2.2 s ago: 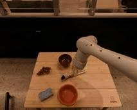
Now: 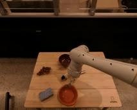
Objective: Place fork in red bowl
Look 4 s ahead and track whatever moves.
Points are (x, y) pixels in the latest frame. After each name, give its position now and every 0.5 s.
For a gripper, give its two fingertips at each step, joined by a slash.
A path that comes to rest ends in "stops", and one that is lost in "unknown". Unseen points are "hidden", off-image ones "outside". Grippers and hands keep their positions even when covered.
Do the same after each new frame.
clear plastic fork: (71, 82) (70, 82) (70, 82) (69, 84) (68, 88) (67, 91) (66, 94) (67, 95) (68, 95)
robot's right gripper: (71, 82)/(70, 81) (70, 82)/(69, 82) (70, 82)/(69, 82) (69, 84)/(68, 84) (68, 89)/(67, 88) (68, 92)/(63, 91) (72, 93)/(58, 90) (73, 93)/(56, 90) (73, 93)/(57, 90)

